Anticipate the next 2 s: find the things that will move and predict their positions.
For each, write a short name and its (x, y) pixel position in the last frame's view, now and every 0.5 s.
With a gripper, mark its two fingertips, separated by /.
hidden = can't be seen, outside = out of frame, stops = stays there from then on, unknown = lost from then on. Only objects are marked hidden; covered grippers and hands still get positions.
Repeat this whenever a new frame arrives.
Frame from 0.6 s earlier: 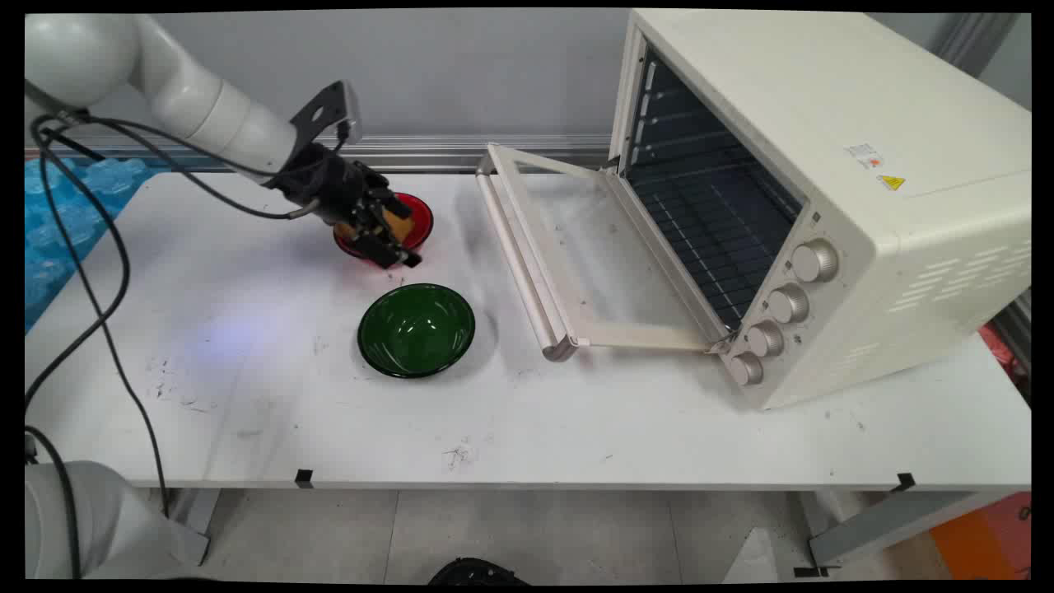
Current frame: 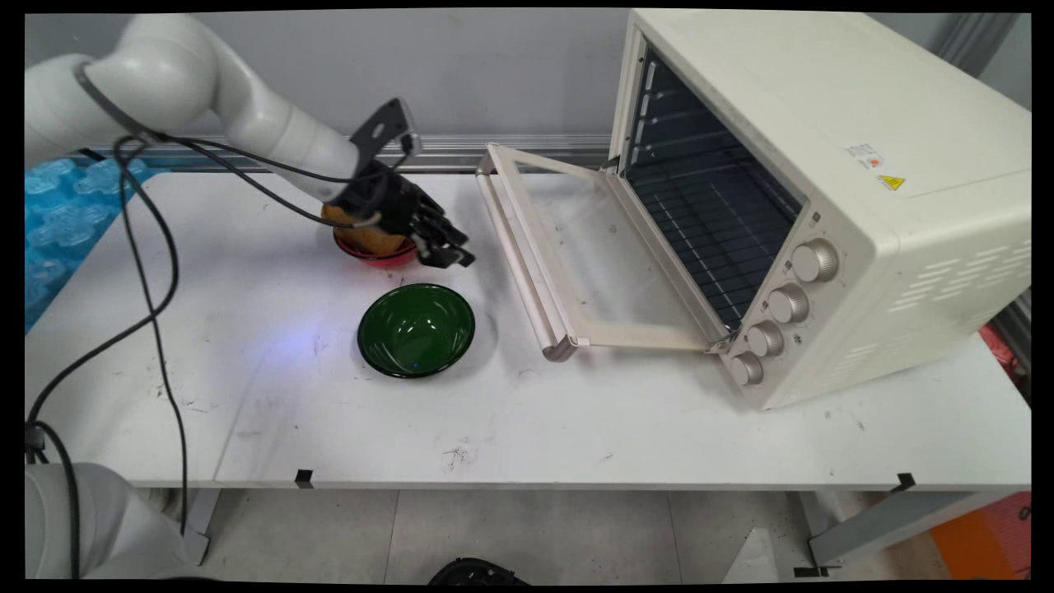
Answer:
toaster oven glass door: (590, 254) (590, 254) (590, 253) (596, 246) (612, 229)
black robot gripper: (468, 262)/(463, 241) (496, 266)/(497, 259) (518, 273)/(518, 266) (540, 262)/(540, 254) (560, 232)/(561, 224)

